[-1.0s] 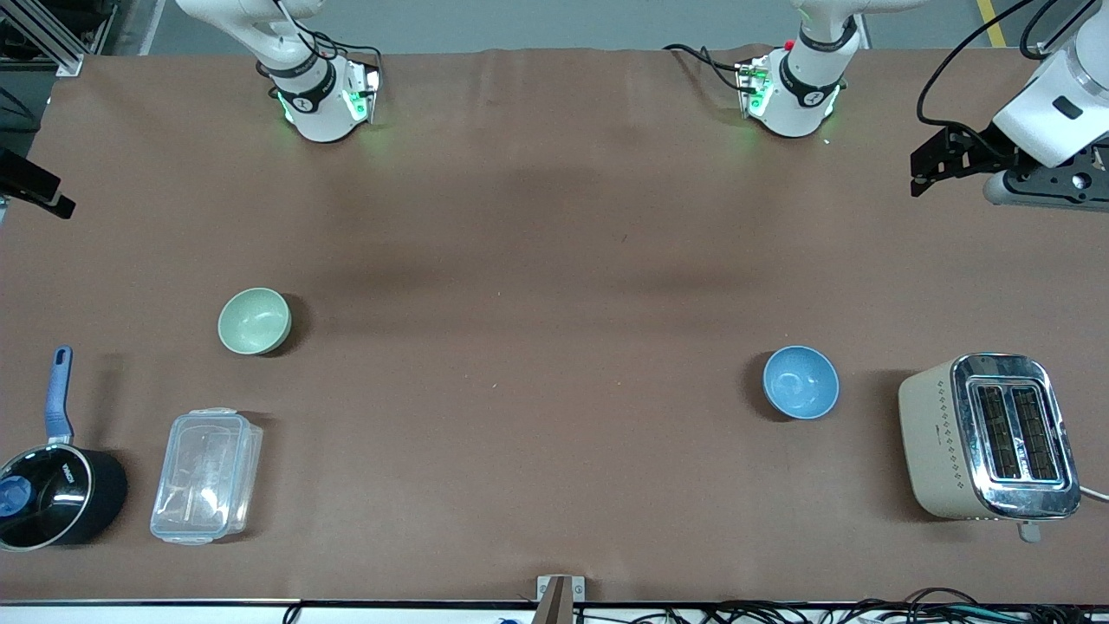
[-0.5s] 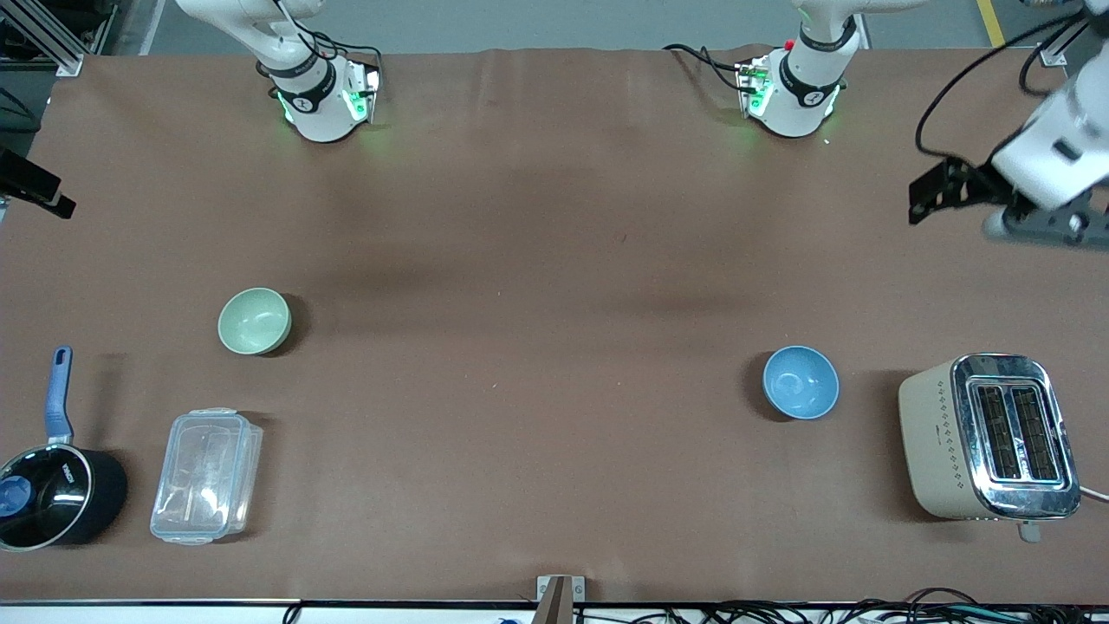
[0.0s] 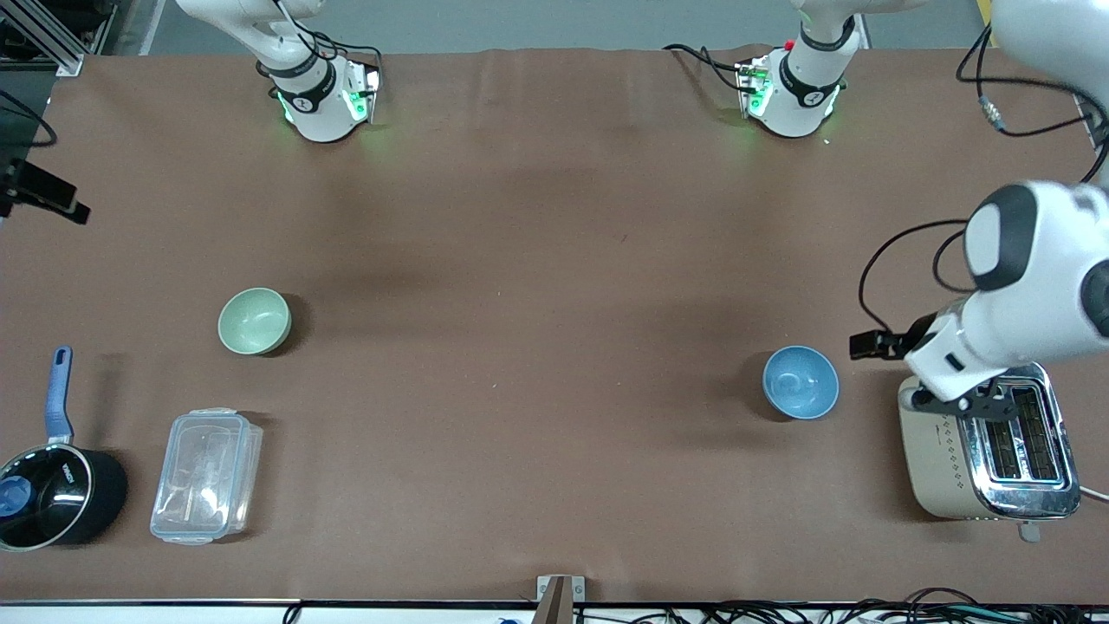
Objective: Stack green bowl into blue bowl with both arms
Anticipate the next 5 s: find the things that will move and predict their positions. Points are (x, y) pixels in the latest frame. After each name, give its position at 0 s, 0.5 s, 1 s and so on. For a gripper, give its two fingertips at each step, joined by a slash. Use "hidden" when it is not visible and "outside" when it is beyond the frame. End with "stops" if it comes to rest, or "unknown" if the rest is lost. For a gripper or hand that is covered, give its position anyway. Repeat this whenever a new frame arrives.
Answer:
green bowl: (255, 321) (255, 321) (255, 321) (252, 320) (231, 317) (209, 315) (260, 317) (344, 322) (456, 330) (512, 324) (521, 322)
blue bowl: (801, 381) (798, 381) (796, 381) (782, 379) (695, 362) (608, 345) (559, 334) (528, 327) stops
left gripper: (90, 210)/(85, 224) (146, 244)/(141, 258) (203, 278)/(196, 293) (247, 306)/(240, 322) (217, 303)/(212, 321) (186, 299)/(184, 319) (237, 299)/(232, 320) (325, 301)/(315, 322) (446, 307)/(432, 325) (504, 303)/(490, 317) (513, 301)/(499, 315)
right gripper: (851, 338)/(853, 357) (836, 352)/(840, 369) (822, 366)/(827, 381) (797, 377)/(804, 391) (711, 370)/(716, 384) (625, 363)/(628, 377) (575, 353)/(576, 366) (540, 341)/(542, 355) (596, 341)/(598, 361) (742, 328)/(748, 352) (825, 278)/(830, 306)

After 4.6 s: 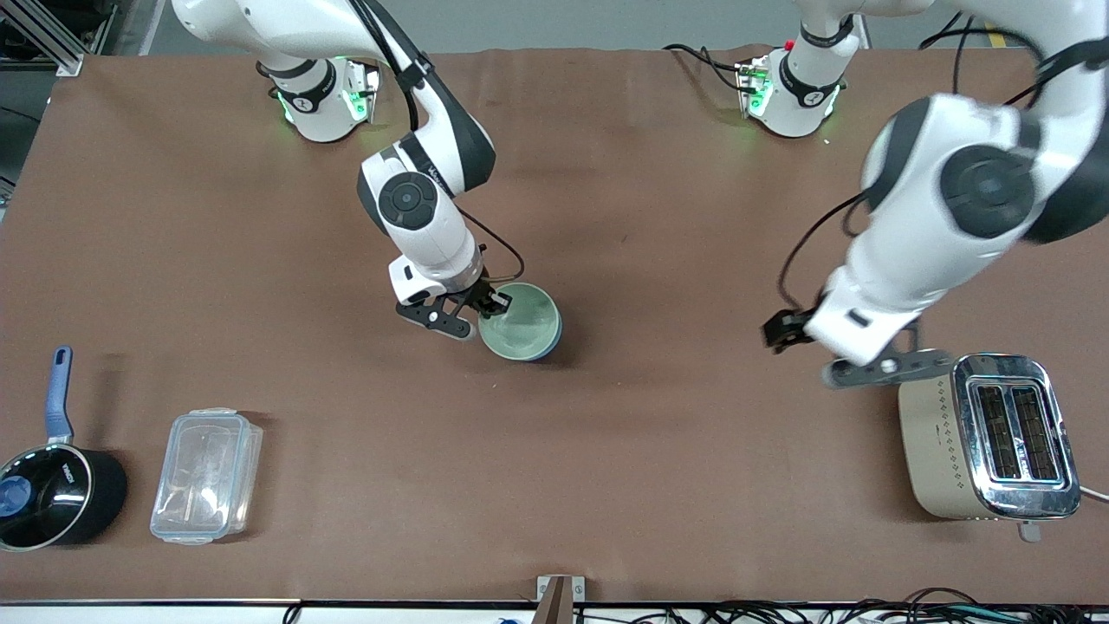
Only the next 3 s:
left gripper: (509, 302)/(496, 315) (514, 301)/(500, 315) (518, 300)/(504, 314) (505, 304)/(492, 318) (469, 313)/(457, 328) (433, 322)/(422, 338) (263, 289)/(255, 307)
right gripper: (764, 326)/(771, 350) (834, 271)/(839, 299) (905, 216)/(908, 247) (944, 180)/(946, 213) (940, 171)/(942, 203) stops

